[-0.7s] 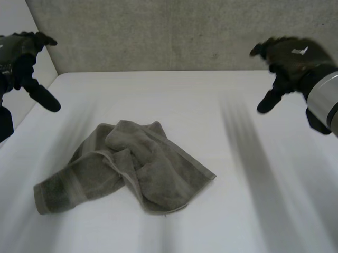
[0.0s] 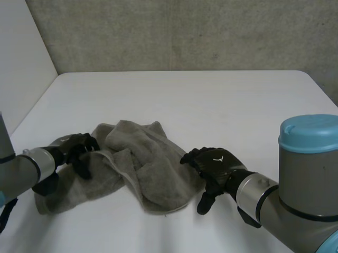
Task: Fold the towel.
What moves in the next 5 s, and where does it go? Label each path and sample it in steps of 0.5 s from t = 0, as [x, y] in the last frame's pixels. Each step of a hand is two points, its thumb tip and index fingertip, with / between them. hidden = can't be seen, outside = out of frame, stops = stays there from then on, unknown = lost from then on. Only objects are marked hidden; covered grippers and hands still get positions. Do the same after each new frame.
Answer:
gray towel: [129, 167] [124, 159] [113, 148] [112, 142] [144, 122] [157, 78] [166, 99] [163, 132] [164, 129] [170, 131] [180, 153]
left robot hand: [88, 176]/[98, 150] [82, 129]/[90, 116] [70, 107]/[79, 96] [63, 105]/[74, 92] [73, 96]/[84, 86] [82, 67]/[91, 55] [101, 133]/[110, 116] [109, 169]/[117, 150] [112, 164]/[119, 147] [96, 161]/[103, 147] [87, 156]/[98, 136]
right robot hand: [202, 211]/[181, 162] [202, 211]/[184, 160] [197, 195]/[182, 157] [208, 167]/[194, 143] [257, 93]/[241, 75] [254, 62]/[242, 46] [255, 129]/[240, 109] [258, 165]/[243, 145] [263, 150]/[249, 129] [273, 170]/[253, 148] [277, 163]/[257, 144]

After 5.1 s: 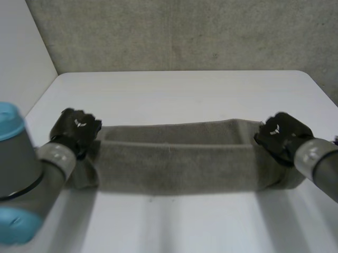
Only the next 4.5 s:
gray towel: [182, 159] [178, 155] [175, 152] [172, 149] [190, 150] [207, 149] [189, 150] [185, 154] [184, 154] [176, 154]
left robot hand: [86, 154]/[97, 133] [84, 148]/[95, 117] [82, 141]/[92, 100] [82, 139]/[90, 90] [86, 148]/[90, 99] [86, 150]/[91, 101] [91, 149]/[97, 99] [133, 145]/[146, 91] [143, 168]/[152, 124] [110, 162]/[117, 111]
right robot hand: [278, 160]/[257, 141] [278, 162]/[260, 134] [279, 163]/[262, 128] [278, 167]/[265, 129] [300, 159]/[293, 138] [273, 139]/[260, 120] [177, 140]/[153, 112] [218, 155]/[201, 112] [246, 172]/[234, 152] [170, 165]/[151, 141]

